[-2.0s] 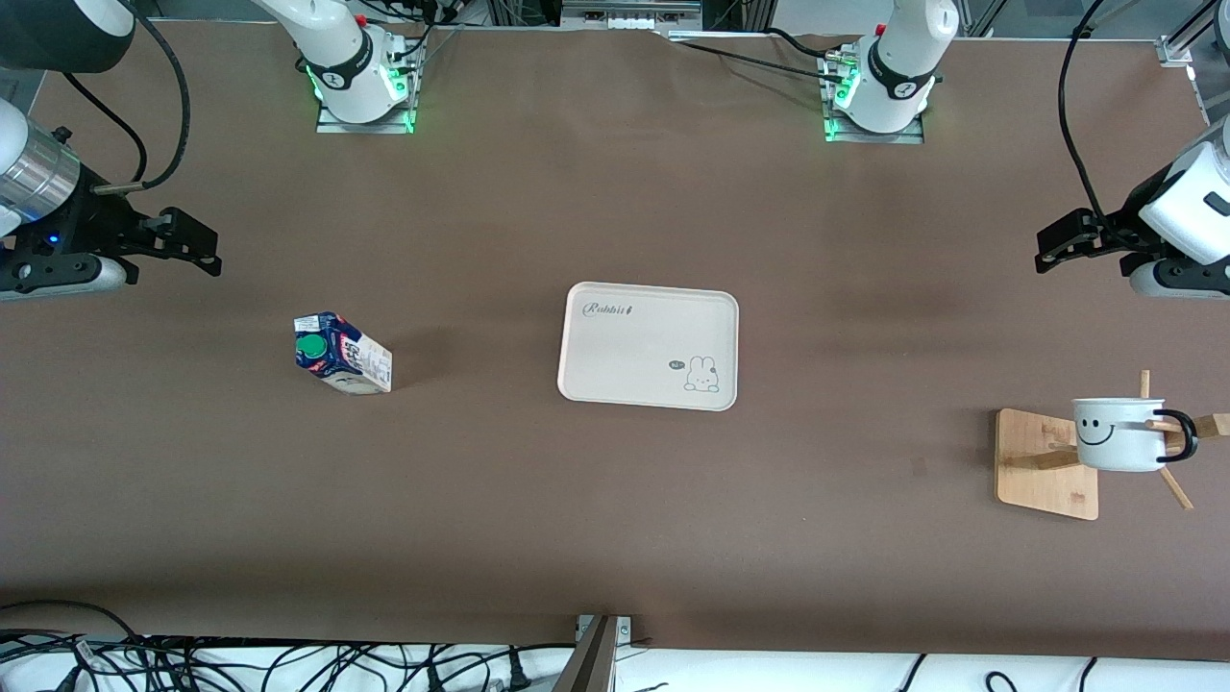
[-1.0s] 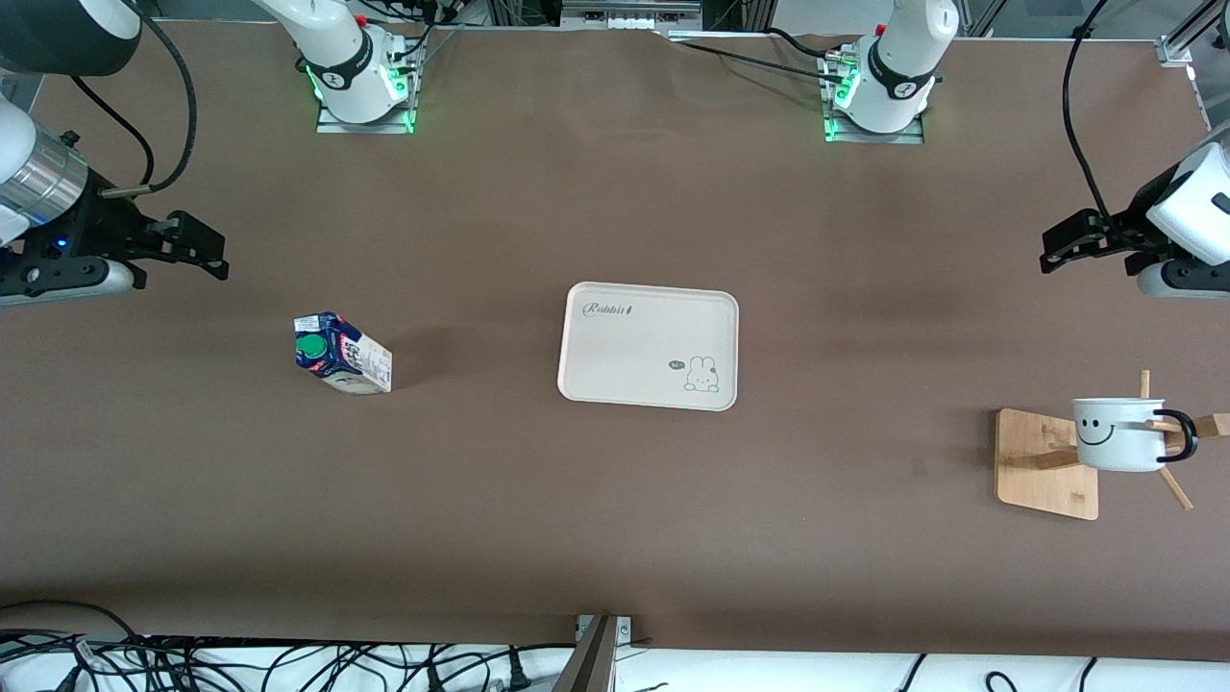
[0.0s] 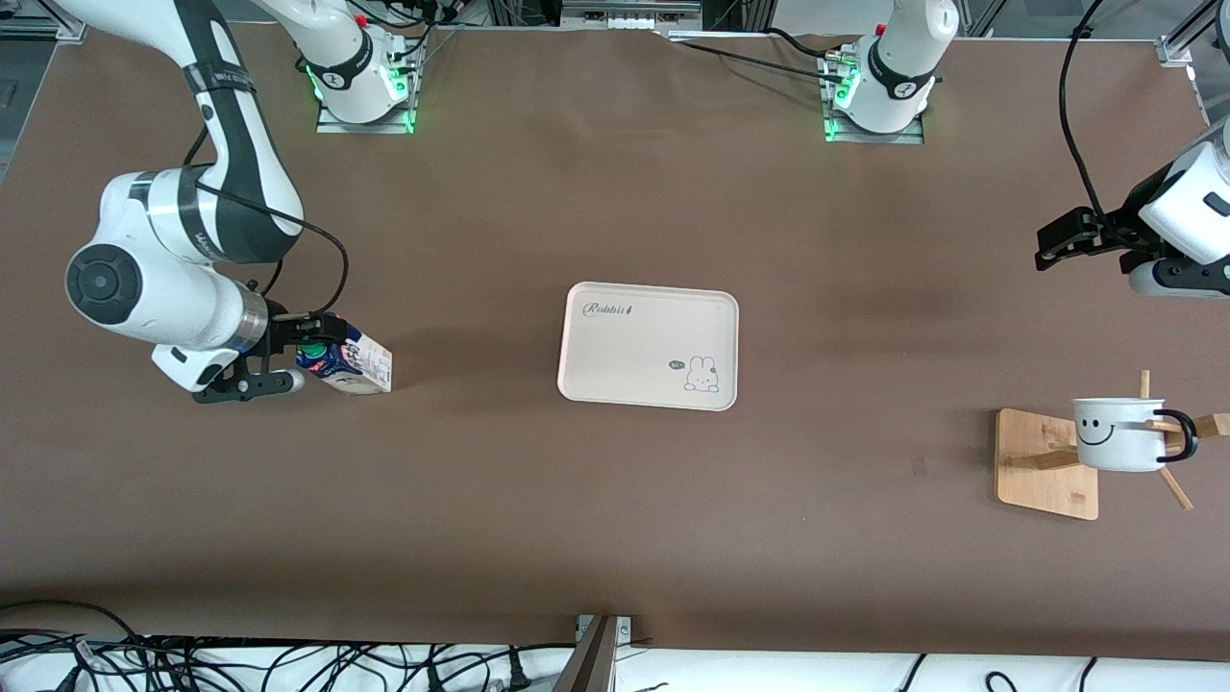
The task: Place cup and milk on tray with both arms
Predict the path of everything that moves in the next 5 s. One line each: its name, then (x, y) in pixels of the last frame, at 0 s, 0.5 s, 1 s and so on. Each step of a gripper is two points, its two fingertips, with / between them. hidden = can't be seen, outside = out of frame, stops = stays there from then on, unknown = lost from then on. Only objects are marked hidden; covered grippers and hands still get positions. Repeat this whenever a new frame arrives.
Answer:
blue and white milk carton: (346, 356) (346, 356) (352, 356) (401, 354) (533, 314) (594, 309) stops
robot's left gripper: (1041, 262)/(1119, 266) (1041, 262)/(1118, 265) (1041, 262)/(1118, 265) (1041, 261)/(1118, 265) (1041, 261)/(1118, 265) (1041, 261)/(1118, 265) (1040, 260)/(1118, 264) (1040, 258)/(1117, 261) (1046, 284)/(1123, 287) (1075, 355)/(1144, 336) (1087, 378)/(1140, 352)
robot's right gripper: (281, 346)/(339, 338) (293, 341)/(342, 335) (310, 339)/(338, 336) (355, 334)/(384, 331) (510, 277)/(540, 276) (578, 279)/(607, 279) (580, 287)/(609, 288) (565, 292)/(620, 296) (511, 289)/(577, 295) (350, 261)/(423, 263) (225, 238)/(297, 235)

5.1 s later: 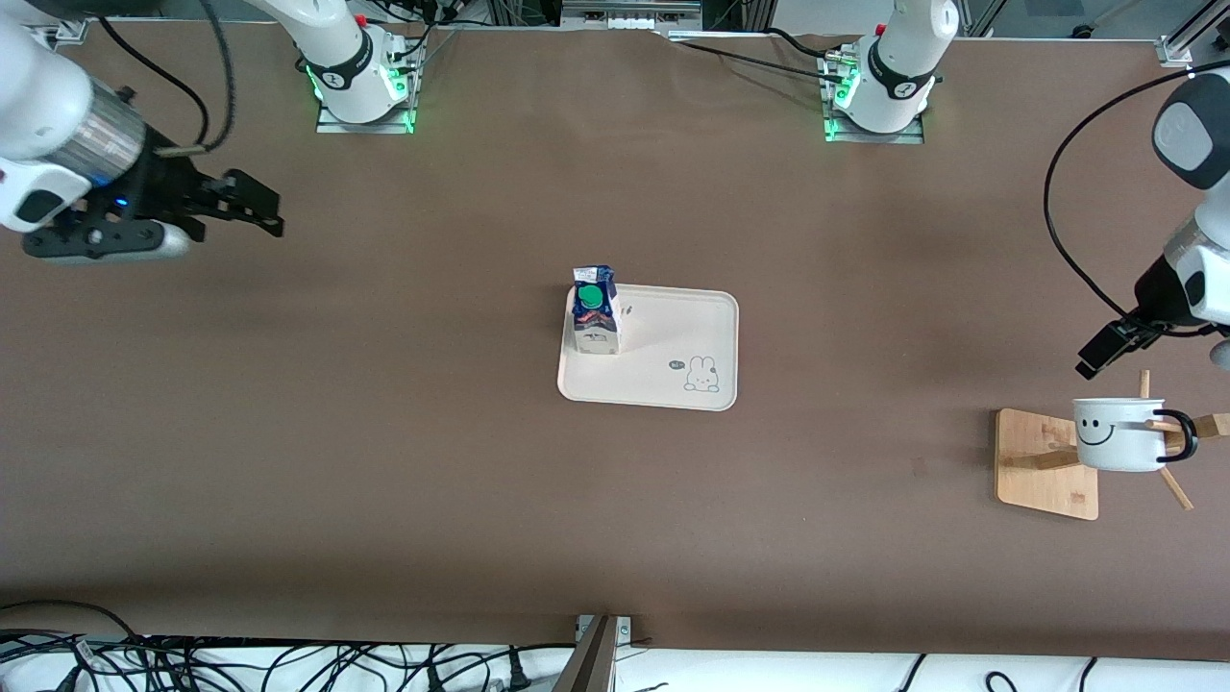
white smiley cup: (1124, 434) (1124, 434) (1123, 431) (1121, 425) (1098, 414) (1017, 383) (949, 359) hidden hidden hidden (709, 329)
robot's left gripper: (1085, 373)/(1135, 345) (1087, 420)/(1121, 389) (1095, 433)/(1117, 406) (1099, 430)/(1102, 427) (1082, 429)/(1085, 427) (992, 382)/(996, 380) (818, 328)/(823, 327) (723, 327)/(728, 328) (682, 322)/(686, 322) (668, 326)/(697, 324) (731, 329)/(791, 330)
robot's right gripper: (207, 235)/(279, 230) (188, 227)/(259, 221) (177, 232)/(249, 228) (165, 233)/(239, 230) (163, 226)/(236, 223) stops

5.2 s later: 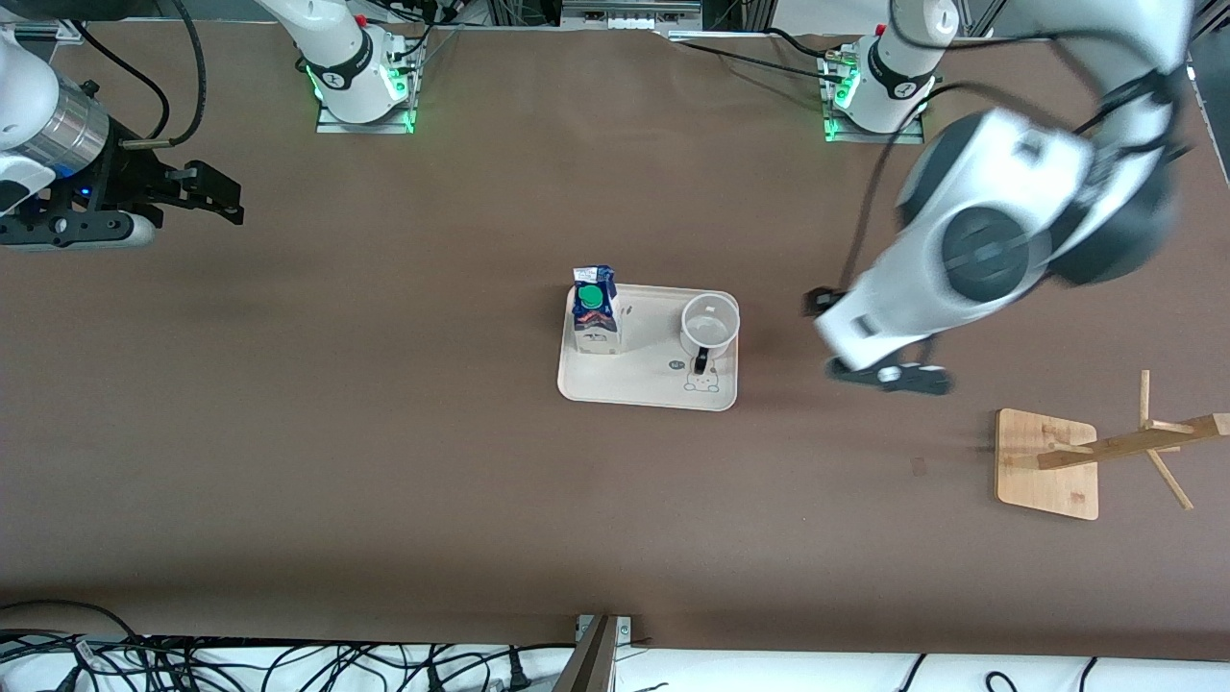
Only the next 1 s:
robot's left gripper: (823, 312)/(891, 321) (1004, 248)/(1085, 267) (1039, 280)/(1118, 291)

